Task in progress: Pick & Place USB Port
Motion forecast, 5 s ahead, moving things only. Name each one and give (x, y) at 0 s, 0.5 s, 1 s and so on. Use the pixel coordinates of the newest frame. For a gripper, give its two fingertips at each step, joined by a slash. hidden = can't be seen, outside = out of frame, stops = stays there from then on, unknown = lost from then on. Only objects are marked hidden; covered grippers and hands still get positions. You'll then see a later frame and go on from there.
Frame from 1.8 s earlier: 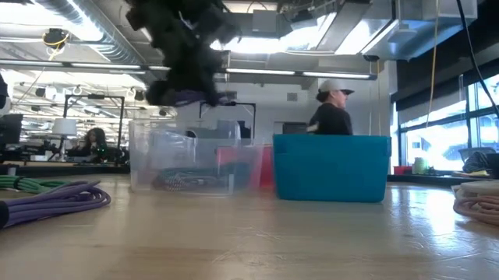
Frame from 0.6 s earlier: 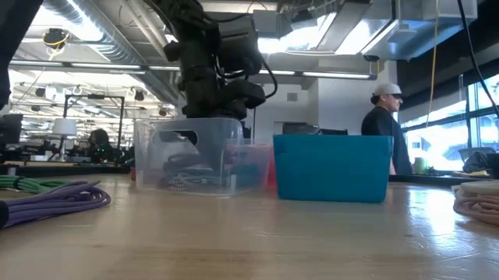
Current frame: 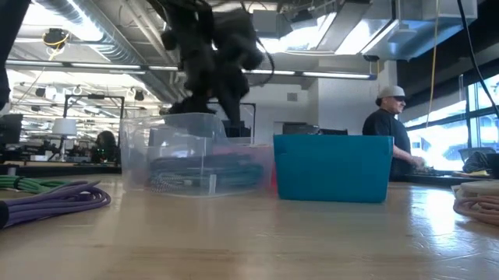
red cable bundle: (156, 174) (156, 174) (156, 174) (156, 174) (168, 128) (207, 11) hidden hidden hidden hidden hidden
robot's left gripper: (219, 141)/(235, 127) (164, 105)/(175, 101) (156, 147)/(168, 144) (162, 177)/(174, 176) (161, 145)/(162, 144) outside outside outside outside outside outside

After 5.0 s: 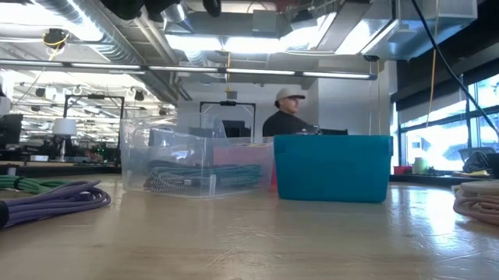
small purple cable bundle: (178, 170) (178, 170) (178, 170) (178, 170) (178, 170) (178, 170) (178, 170) (178, 170) (178, 170) (190, 171) (209, 172)
clear plastic bin: (196, 158) (196, 158) (196, 158) (196, 158) (196, 158) (196, 158) (196, 158) (196, 158) (196, 158) (207, 158) (224, 159)
red cable bundle: hidden (324, 2) (321, 88) (324, 128) hidden hidden hidden hidden hidden hidden hidden
robot's left gripper: outside outside outside outside outside outside outside (86, 45)/(72, 12) (37, 81)/outside (79, 133)/(62, 118) (63, 73)/(63, 73)
robot's right gripper: outside (323, 15)/(325, 17) (315, 97)/(318, 99) (320, 146)/(324, 147) (319, 162)/(322, 163) (301, 154)/(326, 165) (320, 85)/(333, 86) (334, 42)/(341, 42) (344, 30)/(348, 30) (349, 24)/(353, 24) (354, 18)/(358, 18)

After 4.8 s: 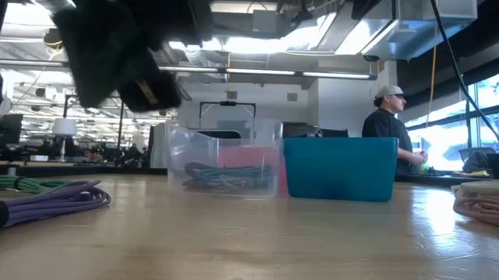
robot's left gripper: (88, 103)/(88, 103) (87, 102)/(87, 102) outside (22, 104)/outside (18, 163)/outside (11, 190)/outside outside outside outside outside outside
robot's right gripper: (354, 19)/(357, 19) (354, 18)/(358, 18) (355, 18)/(358, 18) (357, 14)/(360, 15) (356, 14)/(359, 14) (354, 13)/(357, 13) (354, 13)/(357, 13) (339, 4)/(342, 5) outside outside outside

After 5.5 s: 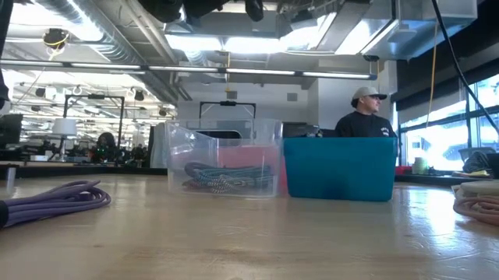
green cable bundle: hidden hidden (356, 27) (348, 72) (341, 116) (337, 143) hidden hidden hidden hidden hidden
robot's left gripper: outside outside (231, 12)/outside outside outside outside outside outside outside outside outside
robot's right gripper: outside outside (330, 49)/(333, 50) (333, 114)/(335, 115) (325, 142)/(328, 143) (320, 151)/(323, 151) (318, 175)/(320, 175) (311, 176)/(328, 177) (313, 123)/(330, 123) (316, 29)/(328, 33) (446, 21)/(455, 30)

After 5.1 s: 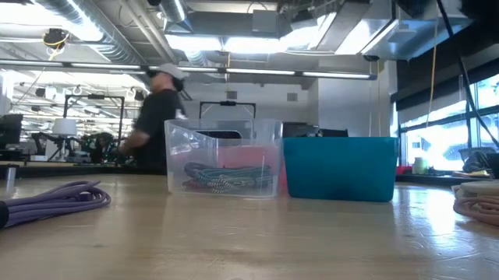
white cable bundle: (485, 191) (485, 191) (485, 191) (485, 191) (490, 179) (410, 101) (303, 66) (272, 91) (260, 121) (259, 143) (259, 145)
robot's right gripper: (497, 36)/outside outside outside outside outside (432, 73)/(433, 73) (304, 62)/(305, 63) (277, 87)/(278, 88) (280, 126)/(281, 126) (279, 146)/(280, 146) (273, 141)/(279, 143)

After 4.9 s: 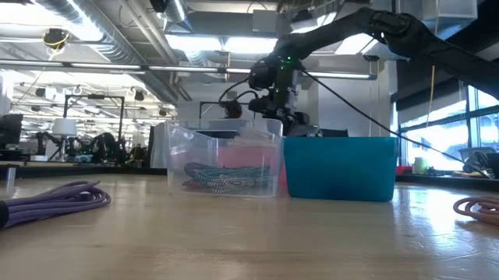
pink cable bundle: (487, 210) (487, 210) (487, 210) (487, 210) (487, 210) (487, 210) (487, 210) (487, 210) (488, 197) (477, 167) (406, 147)
robot's right gripper: (275, 144)/(280, 145) (273, 123)/(283, 124) (293, 54)/(302, 57) outside outside outside outside outside outside outside (352, 50)/(353, 51)

